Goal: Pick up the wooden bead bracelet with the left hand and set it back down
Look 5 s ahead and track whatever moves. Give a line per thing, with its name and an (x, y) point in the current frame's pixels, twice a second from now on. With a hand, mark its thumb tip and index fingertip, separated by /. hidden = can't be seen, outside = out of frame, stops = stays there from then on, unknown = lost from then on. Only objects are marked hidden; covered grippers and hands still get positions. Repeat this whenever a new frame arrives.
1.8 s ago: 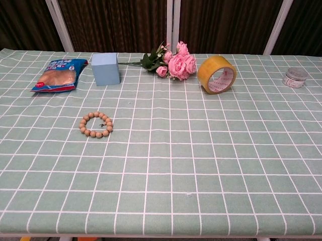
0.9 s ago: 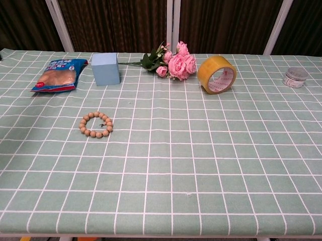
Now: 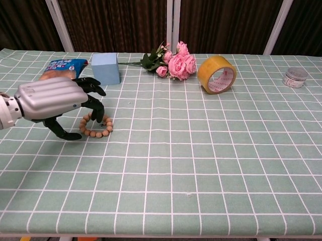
wooden bead bracelet: (96, 125) (96, 125) (97, 125) (95, 124) (90, 122) (90, 104) (94, 82) (97, 67) (89, 63) (82, 66) (86, 70)
left robot hand: (80, 137)/(93, 119) (83, 135)/(90, 123) (86, 135)/(88, 125) (87, 135)/(85, 126) (88, 132)/(82, 123) (89, 104)/(83, 99) (91, 70)/(86, 69) (92, 52)/(87, 56) (86, 46)/(83, 53) (82, 48)/(79, 55) (87, 51)/(84, 58)

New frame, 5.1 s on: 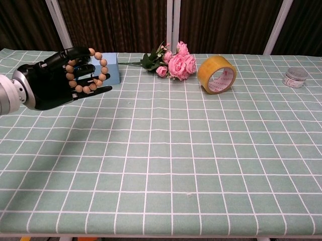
wooden bead bracelet: (87, 71) (86, 73) (88, 79) (88, 84) (92, 87) (99, 86) (106, 88) (112, 86) (109, 80) (108, 79) (114, 117)
left robot hand: (89, 52)/(86, 59) (89, 53)/(86, 60) (86, 52)/(81, 63) (85, 57)/(83, 70) (88, 63)/(86, 74) (93, 65)/(95, 74) (96, 68)/(102, 76) (98, 70)/(111, 78) (93, 68)/(114, 76) (91, 57)/(115, 76) (72, 69)/(81, 71)

